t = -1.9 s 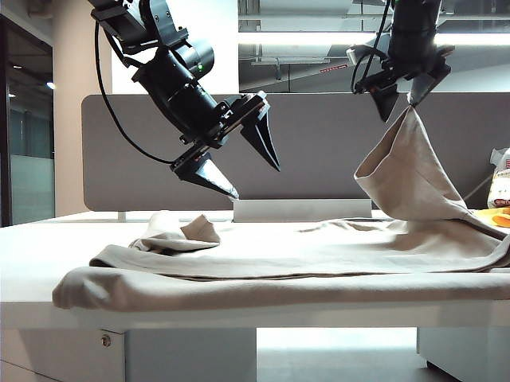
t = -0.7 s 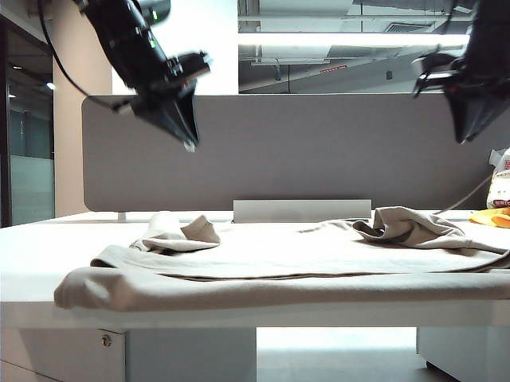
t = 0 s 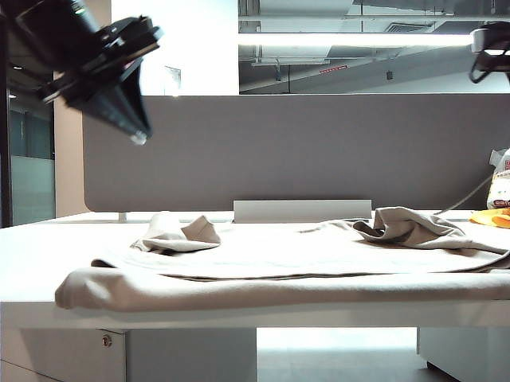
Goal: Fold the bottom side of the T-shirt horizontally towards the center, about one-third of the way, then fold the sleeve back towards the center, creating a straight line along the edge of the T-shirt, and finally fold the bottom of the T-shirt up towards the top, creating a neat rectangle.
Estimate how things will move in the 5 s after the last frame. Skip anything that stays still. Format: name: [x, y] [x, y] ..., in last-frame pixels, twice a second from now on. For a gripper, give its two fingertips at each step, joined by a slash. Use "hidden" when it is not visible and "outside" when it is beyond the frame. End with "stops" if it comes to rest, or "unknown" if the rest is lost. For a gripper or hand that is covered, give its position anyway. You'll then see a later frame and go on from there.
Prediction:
beige T-shirt: [296, 264] [296, 264] [296, 264] [296, 264] [296, 264] [297, 264] [297, 264] [299, 264] [303, 263] [306, 260] [305, 245]
robot's left gripper: [143, 136]/[150, 133] [124, 210]/[137, 205] [104, 222]/[145, 210] [96, 227]/[143, 214] [48, 289]/[114, 275] [63, 278]/[127, 260] [78, 300]/[142, 279] [85, 293]/[141, 275] [108, 285]/[117, 282] [116, 272]/[120, 272] [132, 206]/[135, 205]

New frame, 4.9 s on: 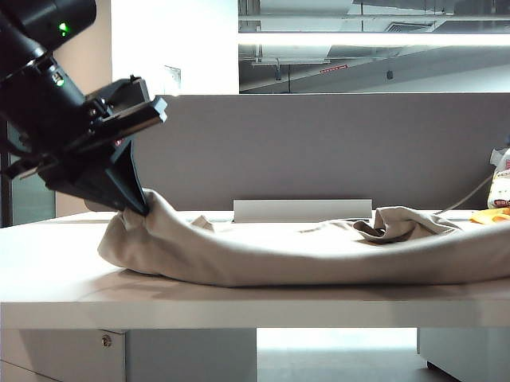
beige T-shirt: [304, 248] [309, 234] [314, 223] [316, 217] [317, 213] [310, 217] [299, 230] [296, 233] stops
robot's left gripper: [141, 211]/[144, 210] [122, 189]/[125, 188] [156, 171]/[159, 171] [148, 174]/[150, 174] [163, 182]/[165, 182] [163, 186]/[165, 186] [145, 184]/[174, 184] [146, 180]/[172, 179] [154, 131]/[156, 131] [132, 61]/[134, 60] [88, 56]/[91, 55]
robot's right gripper: outside [496, 174]/[499, 176] [474, 167]/[476, 168] [450, 169]/[453, 170] [438, 165]/[440, 166] [437, 176]/[439, 177] [415, 163]/[443, 175] [422, 169]/[422, 169] [427, 155]/[429, 156] [426, 90]/[427, 91] [455, 64]/[457, 65]

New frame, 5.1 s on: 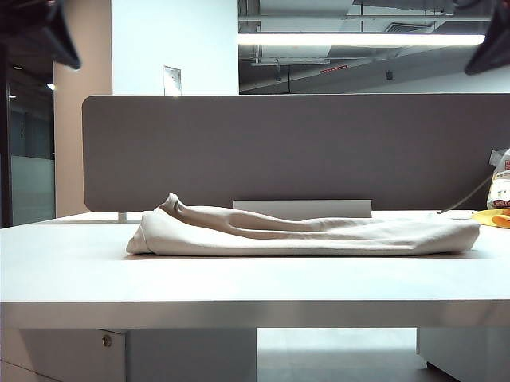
robot's left gripper: [73, 61]/[75, 61] [29, 61]/[32, 61] [9, 119]/[11, 119] outside outside outside outside outside outside stops
robot's right gripper: [466, 68]/[467, 69] [477, 91]/[479, 92] outside outside outside outside stops

